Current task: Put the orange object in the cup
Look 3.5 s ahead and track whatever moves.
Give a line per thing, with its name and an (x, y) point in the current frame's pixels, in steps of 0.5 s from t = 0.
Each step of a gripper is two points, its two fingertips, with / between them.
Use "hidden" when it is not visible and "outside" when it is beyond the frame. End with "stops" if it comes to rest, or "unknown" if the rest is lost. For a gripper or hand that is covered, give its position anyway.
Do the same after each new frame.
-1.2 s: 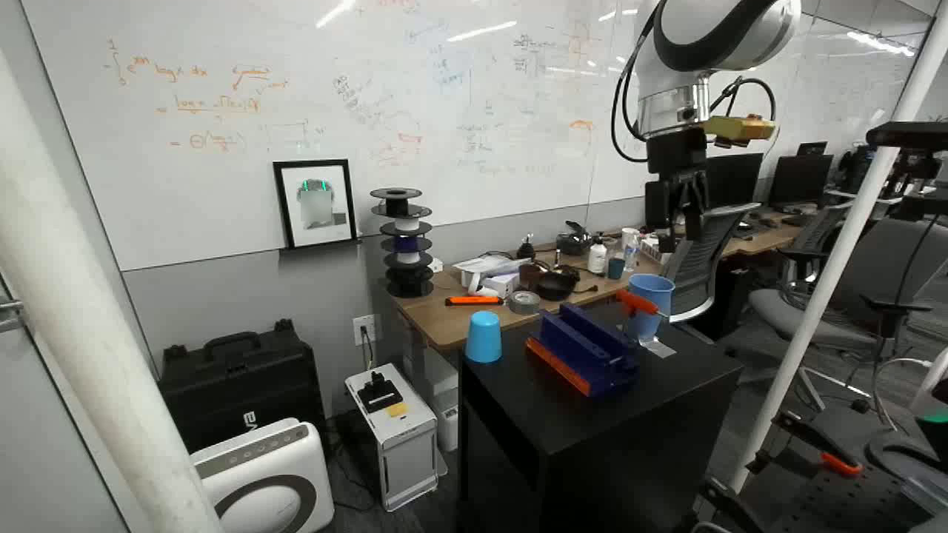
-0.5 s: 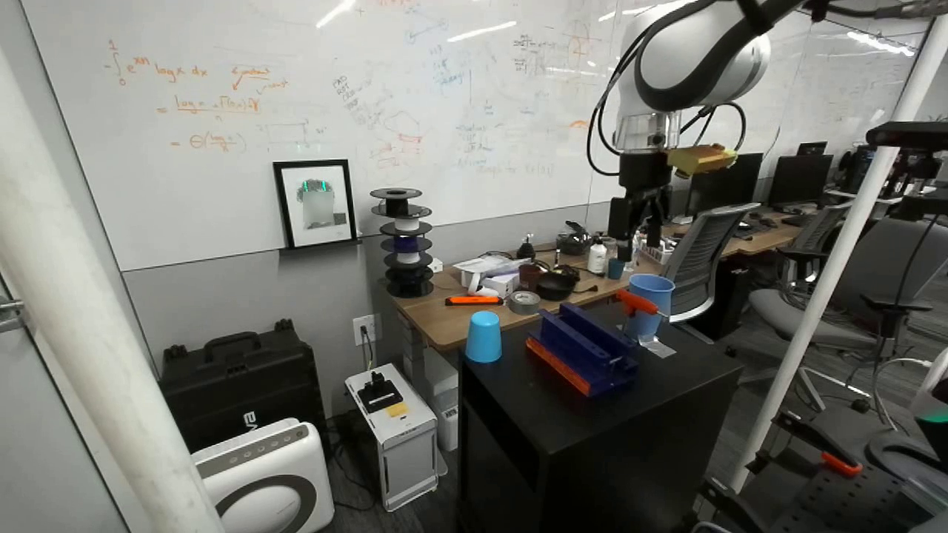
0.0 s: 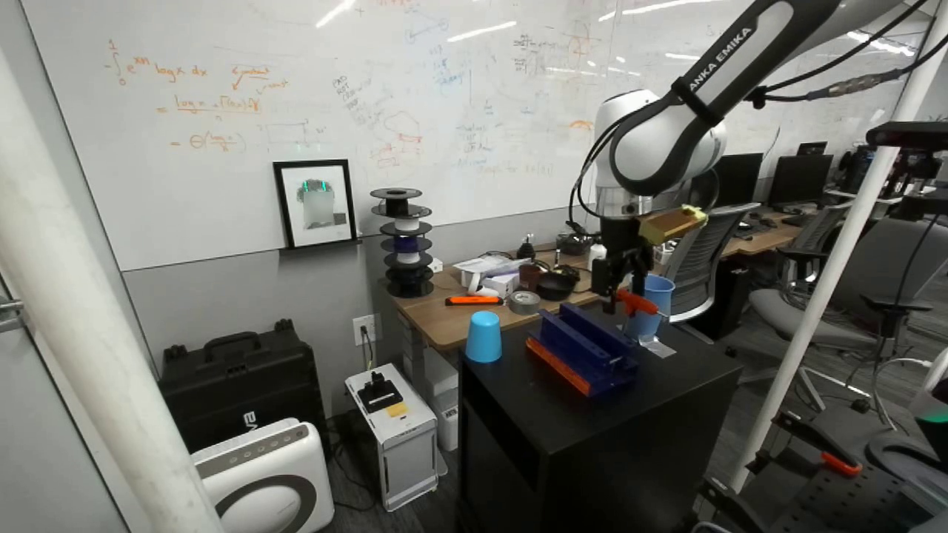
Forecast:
orange T-handle hex key: (634, 309) (635, 311) (637, 306) (646, 269) (669, 224) (674, 226) (664, 256) (654, 285)
black robot gripper: (609, 312)/(637, 308) (616, 320)/(632, 313) (621, 311)/(631, 307) (630, 271)/(639, 268) (654, 223)/(663, 221) (656, 209)/(670, 209) (639, 215)/(660, 218) (622, 222)/(650, 227)

